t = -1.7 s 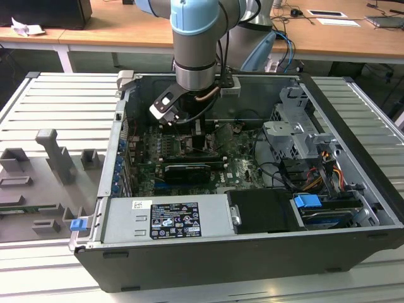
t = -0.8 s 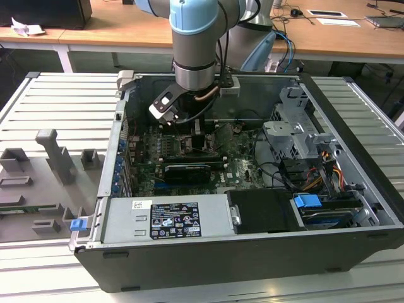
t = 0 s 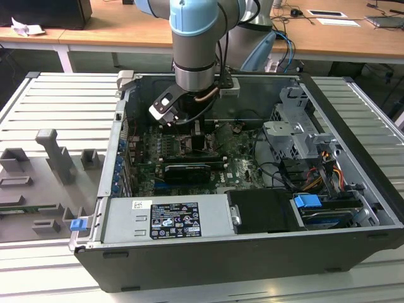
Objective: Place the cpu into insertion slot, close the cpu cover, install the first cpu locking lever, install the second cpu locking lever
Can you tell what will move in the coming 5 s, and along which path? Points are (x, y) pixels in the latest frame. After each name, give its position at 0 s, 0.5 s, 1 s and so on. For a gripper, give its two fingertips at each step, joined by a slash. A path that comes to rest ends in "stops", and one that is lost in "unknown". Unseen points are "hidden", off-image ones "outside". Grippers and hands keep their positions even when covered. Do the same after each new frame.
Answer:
gripper: (198, 156)/(196, 141) (198, 156)/(197, 141) (198, 153)/(197, 138) (198, 150)/(197, 141) (198, 145)/(198, 145) (198, 144)/(198, 144) (198, 144)/(198, 143) (200, 144)/(200, 143) (202, 144)/(202, 144) stops

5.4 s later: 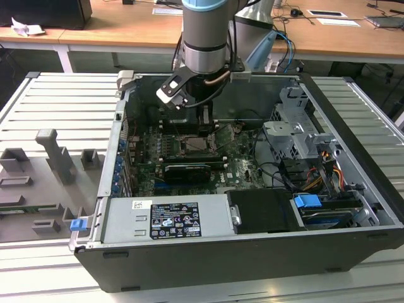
gripper: (203, 138)/(203, 138) (203, 137)/(203, 136) (205, 137)/(205, 136) (206, 136)/(206, 135) (207, 135)/(207, 135) (210, 135)/(210, 135) (210, 132)/(210, 132) (216, 131)/(216, 131) (227, 131)/(227, 130) (233, 131)/(233, 131) (238, 131)/(238, 131)

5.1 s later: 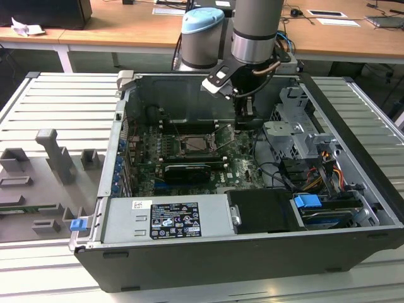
metal CPU socket cover: (223, 137) (223, 137) (223, 137) (223, 137) (220, 136) (218, 135) (215, 134) stops
gripper: (239, 131)/(239, 131) (242, 132)/(242, 132) (241, 134)/(241, 134) (238, 135)/(238, 134) (234, 135)/(234, 134) (231, 135)/(231, 135) (226, 135)/(226, 135) (226, 135)/(226, 135) stops

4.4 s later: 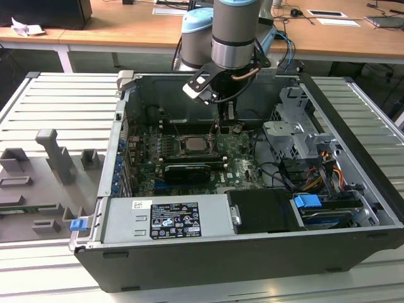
metal CPU socket cover: (213, 134) (213, 134) (213, 134) (212, 134) (212, 134) (212, 134) (211, 134) (207, 137) (204, 139) (200, 142) (197, 144)
gripper: (224, 135)/(224, 135) (223, 135)/(223, 135) (223, 135)/(223, 135) (222, 135)/(222, 135) (222, 135)/(222, 135) (221, 135)/(221, 135) (221, 135)/(221, 135) (218, 135)/(218, 135) (217, 136)/(217, 135) stops

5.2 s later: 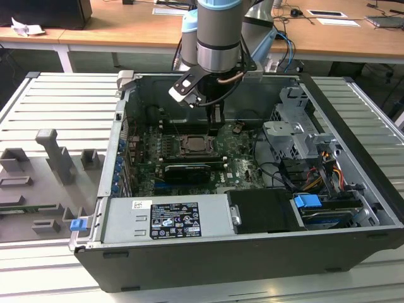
gripper: (213, 137)/(213, 137) (211, 138)/(211, 138) (211, 138)/(211, 138) (210, 138)/(210, 138) (208, 138)/(208, 138) (207, 138)/(207, 138) (206, 139)/(206, 139) (203, 139)/(203, 139) (199, 139)/(199, 139) stops

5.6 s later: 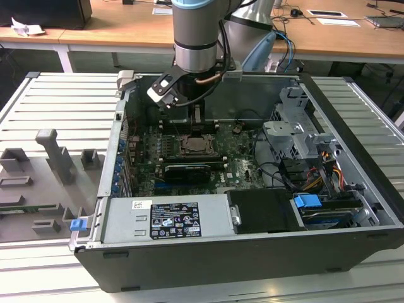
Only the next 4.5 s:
gripper: (196, 138)/(196, 138) (196, 138)/(196, 138) (196, 137)/(196, 137) (196, 134)/(196, 134) (196, 132)/(196, 132) (197, 130)/(197, 129) (197, 126)/(197, 126) stops

